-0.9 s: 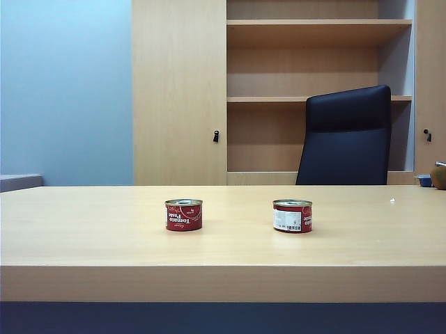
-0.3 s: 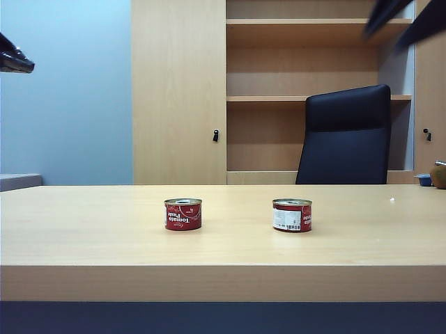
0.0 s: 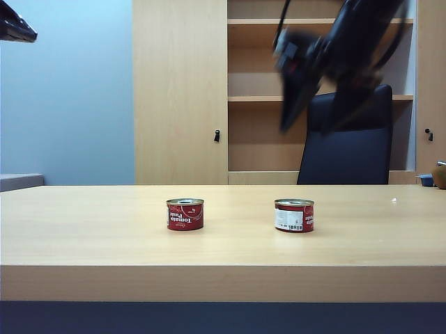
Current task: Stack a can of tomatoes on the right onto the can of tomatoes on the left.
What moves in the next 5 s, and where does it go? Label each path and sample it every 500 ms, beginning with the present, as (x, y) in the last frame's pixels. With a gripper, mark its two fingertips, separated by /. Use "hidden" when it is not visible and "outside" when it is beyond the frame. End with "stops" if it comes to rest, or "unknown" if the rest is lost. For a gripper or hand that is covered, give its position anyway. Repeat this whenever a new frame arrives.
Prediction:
red tomato paste can: (293, 216) (293, 216) (294, 215) (275, 190) (199, 155) (184, 176) (184, 186) (185, 190) stops
robot's left gripper: (36, 39)/(36, 39) (30, 24)/(30, 24) (27, 25)/(27, 25) (26, 26)/(26, 26) (26, 26)/(26, 26) (25, 26)/(25, 26) (26, 24)/(26, 24) outside outside outside outside
robot's right gripper: (286, 131)/(325, 135) (274, 198)/(309, 196) (279, 221)/(308, 219) (266, 198)/(290, 197) (181, 139)/(206, 140) (167, 181)/(193, 179) (163, 183)/(200, 180) (178, 49)/(179, 49) outside outside outside

